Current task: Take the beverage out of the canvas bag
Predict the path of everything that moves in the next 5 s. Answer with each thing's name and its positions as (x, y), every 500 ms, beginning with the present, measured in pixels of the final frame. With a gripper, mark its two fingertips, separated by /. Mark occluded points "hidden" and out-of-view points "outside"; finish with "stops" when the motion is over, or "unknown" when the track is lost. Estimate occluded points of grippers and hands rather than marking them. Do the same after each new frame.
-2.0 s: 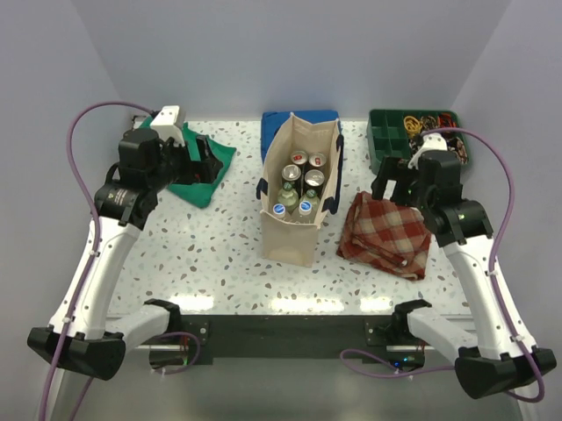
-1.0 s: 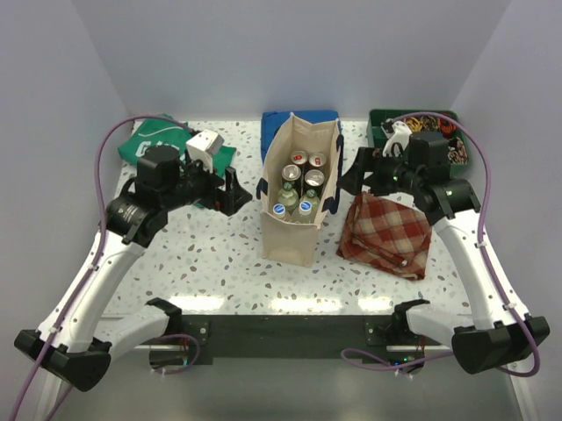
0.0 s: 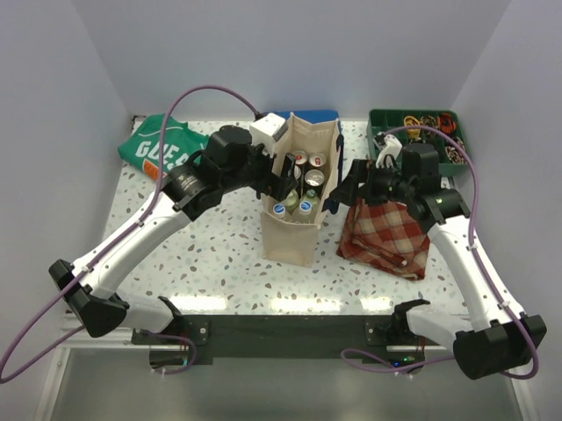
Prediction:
robot's left gripper: (268, 166)/(297, 183) (271, 170)/(300, 189) (273, 190)/(301, 210) (271, 200)/(298, 221) (274, 198)/(301, 218) (291, 184)/(317, 206) (298, 193)/(322, 214) (297, 195)/(321, 214) (298, 198)/(320, 216) (297, 200)/(318, 218) (304, 206)/(312, 212)
robot's right gripper: (331, 194)/(353, 192) (327, 202)/(347, 199) (324, 216)/(341, 210) (319, 227)/(334, 219) (318, 234)/(334, 224) (319, 232)/(336, 223) (323, 225)/(344, 216) (328, 218)/(350, 208) (335, 200)/(361, 190) (337, 195)/(364, 186) (337, 195)/(364, 186)

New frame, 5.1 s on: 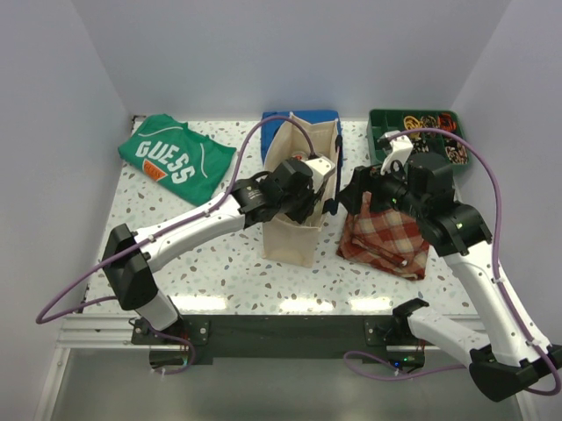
clear blue-capped water bottle: hidden hidden (303, 218) (303, 215) (303, 207) (301, 195) (296, 180) (291, 163) (266, 149) (246, 145) (239, 151)
robot's left gripper: (304, 206)/(312, 212) (303, 206)/(311, 212) (306, 196)/(314, 203) (304, 194)/(312, 201) (305, 182)/(313, 189) (298, 169)/(308, 176) (294, 153)/(304, 160) (286, 132)/(297, 139) (263, 106)/(276, 113) (221, 90)/(235, 93) (214, 104)/(226, 106)

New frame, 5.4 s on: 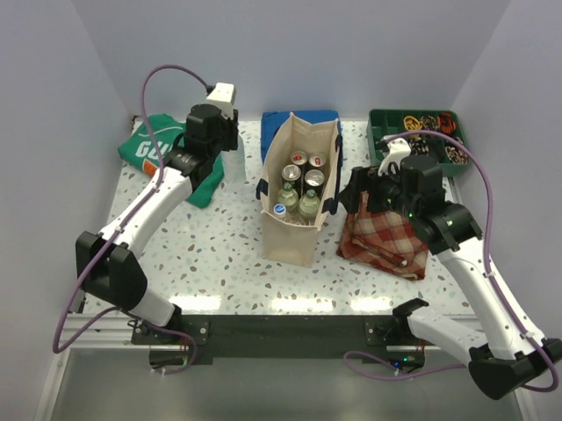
robot's left gripper: (226, 128)/(236, 129) (232, 122)/(242, 124) (230, 129)/(239, 131) (228, 128)/(238, 129) (228, 130)/(237, 131) (226, 132)/(236, 133) (222, 130)/(237, 131) (208, 119)/(240, 121) (229, 110)/(259, 121) (278, 143)/(300, 163) (279, 169)/(298, 186)
robot's right gripper: (339, 195)/(367, 189) (341, 196)/(370, 190) (342, 195)/(372, 190) (342, 196)/(372, 191) (342, 197)/(372, 191) (341, 197)/(371, 191) (341, 197)/(371, 191) (338, 197)/(368, 191) (328, 194)/(354, 194) (330, 199)/(352, 197) (328, 207)/(349, 201)

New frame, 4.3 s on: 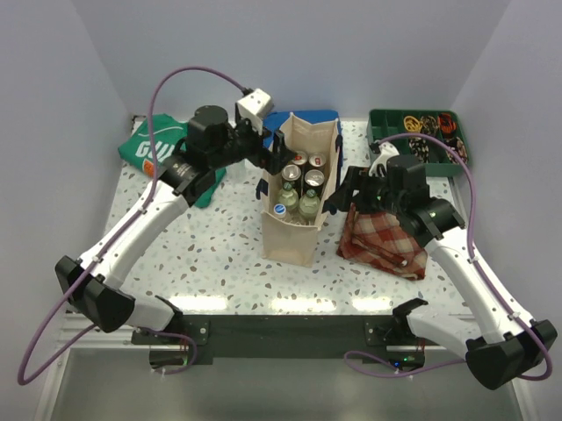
robot's left gripper: (271, 133)/(295, 153) (280, 159)/(299, 177) (280, 179)/(298, 195) (284, 195)/(300, 211) (280, 186)/(299, 202) (278, 198)/(295, 214) (272, 196)/(291, 213) (268, 195)/(288, 211) stops
robot's right gripper: (330, 198)/(351, 198) (330, 201)/(351, 197) (322, 217)/(341, 208) (322, 224)/(339, 212) (322, 208)/(343, 198) (315, 212)/(334, 201) (317, 211)/(336, 200) (321, 209)/(342, 198) (322, 208)/(344, 197) stops

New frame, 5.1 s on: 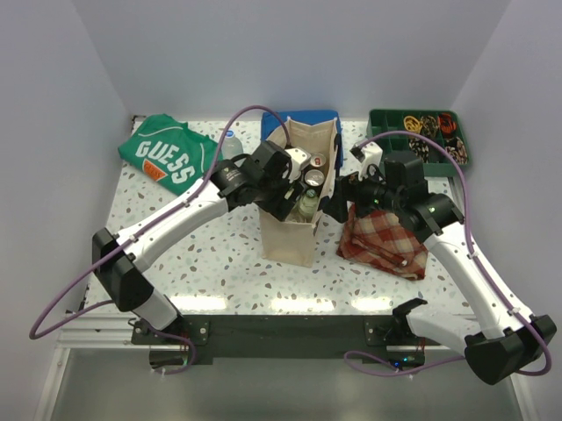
robot's left gripper: (267, 196)/(288, 213) (267, 197)/(288, 213) (271, 200)/(291, 216) (273, 203)/(292, 219) (279, 209)/(287, 216) (279, 210)/(287, 217) (280, 210)/(288, 218) (279, 211)/(287, 219) (278, 210)/(286, 218) (280, 203)/(288, 211) (281, 195)/(290, 203)

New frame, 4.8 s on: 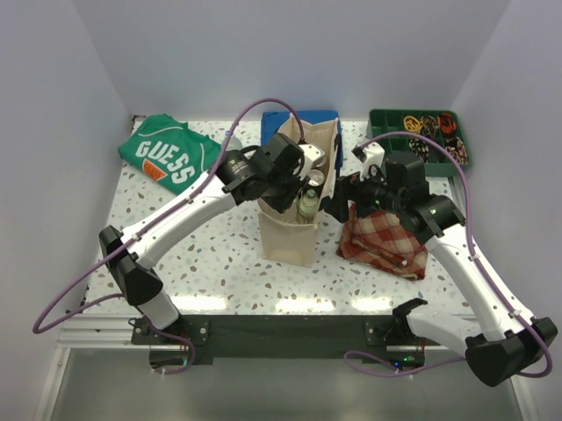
clear blue-capped water bottle: (283, 215) (282, 208) (282, 202) (281, 194) (280, 184) (278, 174) (265, 156) (238, 147) (235, 149) (244, 159) hidden
robot's left gripper: (282, 198)/(290, 205) (282, 188)/(291, 196) (283, 177)/(293, 184) (275, 163)/(286, 171) (272, 159)/(283, 166) (271, 143)/(283, 150) (259, 120)/(272, 126) (229, 98)/(244, 102) (225, 102)/(238, 105) (239, 127)/(250, 130) (252, 134)/(262, 136)

